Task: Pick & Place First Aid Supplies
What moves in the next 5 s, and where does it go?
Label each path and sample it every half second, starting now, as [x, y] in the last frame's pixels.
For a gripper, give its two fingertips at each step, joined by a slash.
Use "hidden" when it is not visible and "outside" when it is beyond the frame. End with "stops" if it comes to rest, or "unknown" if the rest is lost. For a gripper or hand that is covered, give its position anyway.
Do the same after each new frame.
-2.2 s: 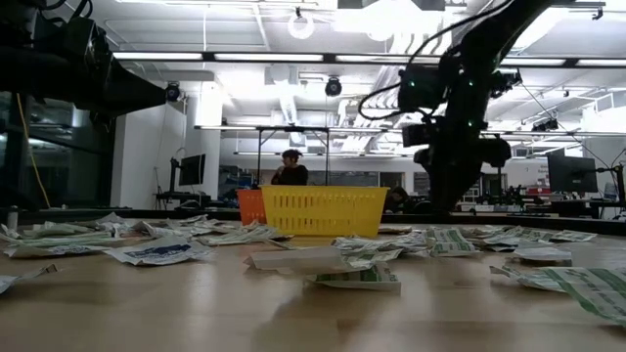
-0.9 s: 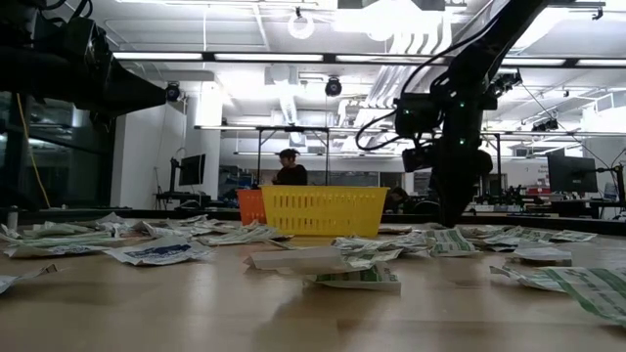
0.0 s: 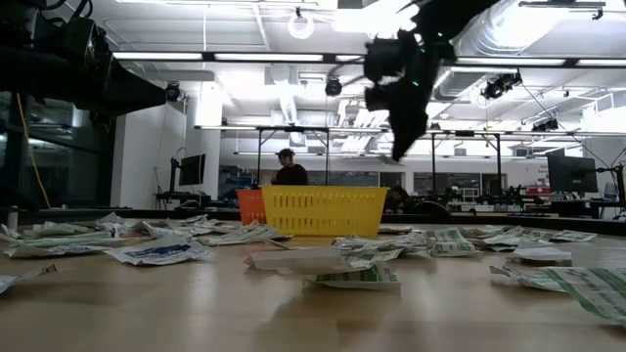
small white bandage packet: [389, 160] [353, 186] hidden hidden hidden hidden hidden hidden hidden hidden hidden
robot's right gripper: [392, 164]/[392, 164] [356, 188]/[356, 188] [354, 196]/[355, 197] [375, 175]/[379, 178] [448, 193]/[458, 193] [494, 215]/[508, 213] [506, 232]/[521, 231] [512, 240]/[520, 239] [505, 231]/[505, 231] [431, 177]/[431, 177] [367, 174]/[367, 174]

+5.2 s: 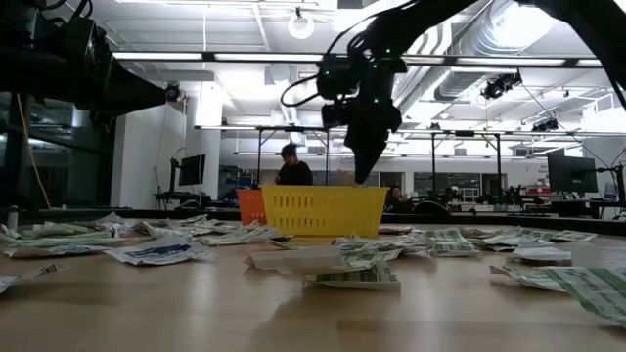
wide tan bandage packet: [394, 231] [394, 231] [394, 231] [394, 231] [394, 231] [394, 231] [394, 231] [394, 231] [394, 231] [400, 222] [396, 198]
robot's right gripper: [360, 183]/[360, 183] [361, 197]/[360, 197] [373, 170]/[371, 174] [395, 157]/[395, 166] [406, 189]/[407, 196] [407, 216]/[415, 226] [402, 220]/[410, 230] [401, 220]/[410, 230] [405, 224]/[409, 229] [407, 225]/[407, 225] [420, 178]/[420, 178]

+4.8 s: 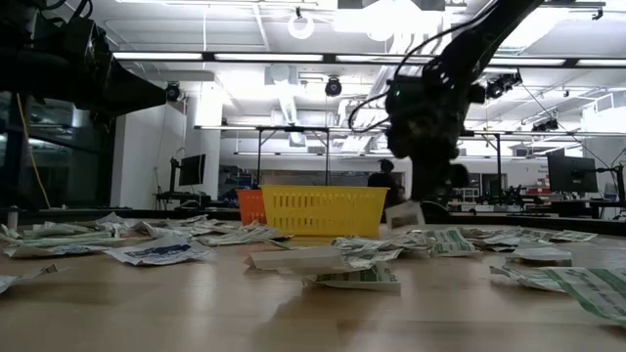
wide tan bandage packet: [404, 216] [383, 172] [357, 163] hidden hidden hidden hidden hidden hidden hidden hidden
narrow tan bandage packet: [426, 233] [426, 233] [426, 233] [426, 233] [426, 233] [426, 233] [426, 233] [426, 233] [411, 211] [391, 183] [371, 155]
robot's right gripper: [413, 200]/[413, 200] [403, 148]/[403, 148] [366, 154]/[366, 154] [363, 183]/[363, 183] [374, 181]/[379, 186] [437, 187]/[434, 189] [442, 223]/[435, 222] [443, 237]/[437, 234] [451, 245]/[449, 244] [442, 216]/[441, 216] [390, 152]/[390, 152]

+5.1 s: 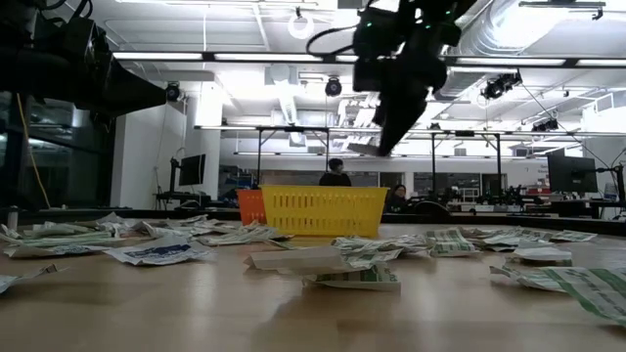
narrow tan bandage packet: [367, 150] [339, 165] hidden hidden hidden hidden hidden hidden hidden hidden hidden
long white bandage packet: [471, 233] [471, 233] [471, 233] [471, 233] [471, 233] [471, 233] [471, 233] [471, 233] [471, 233] [464, 232] [433, 212]
small pale bandage packet: [485, 237] [485, 237] [485, 237] [485, 237] [485, 237] [485, 237] [485, 237] [485, 237] [485, 237] [488, 235] [471, 227]
robot's right gripper: [380, 154]/[380, 154] [350, 169]/[350, 169] [354, 187]/[354, 187] [363, 178]/[363, 180] [442, 178]/[446, 181] [494, 212]/[504, 216] [487, 226]/[501, 233] [484, 232]/[498, 239] [481, 230]/[489, 235] [483, 237]/[484, 237] [456, 214]/[456, 214]

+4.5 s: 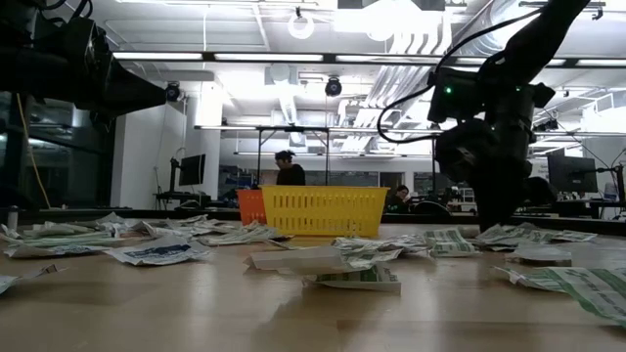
long white bandage packet: [464, 232] [433, 212] [443, 217] [457, 232] [456, 232] [455, 232] [442, 219] [392, 170] [332, 156] [298, 176] hidden
small pale bandage packet: [488, 235] [471, 227] [477, 228] [485, 234] stops
robot's right gripper: [483, 237]/[484, 237] [456, 214]/[456, 214] [461, 213]/[461, 214] [477, 237]/[477, 237] [469, 235]/[476, 239] [460, 235]/[465, 237] [454, 223]/[454, 223] [397, 147]/[397, 147] [335, 137]/[335, 137] [295, 161]/[295, 161] [296, 172]/[296, 172]

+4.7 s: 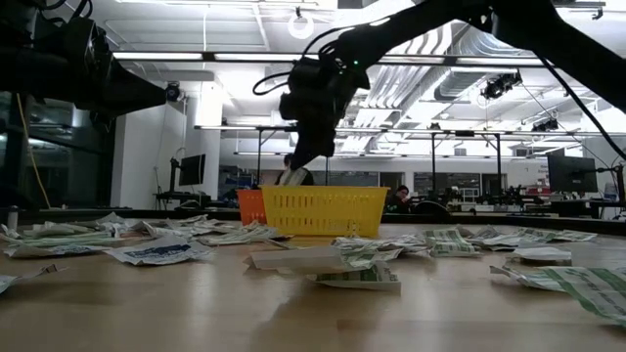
small pale bandage packet: [485, 234] [485, 234] [485, 234] [485, 234] [485, 234] [485, 234] [485, 234] [485, 234] [485, 234] [482, 226] [454, 188]
robot's right gripper: [293, 167]/[293, 167] [296, 172]/[297, 173] [311, 169]/[314, 172] [353, 153]/[355, 157] [427, 162]/[428, 166] [470, 203]/[472, 205] [473, 212]/[481, 213] [476, 228]/[486, 229] [476, 241]/[486, 240] [483, 239]/[484, 239] [446, 188]/[446, 188]

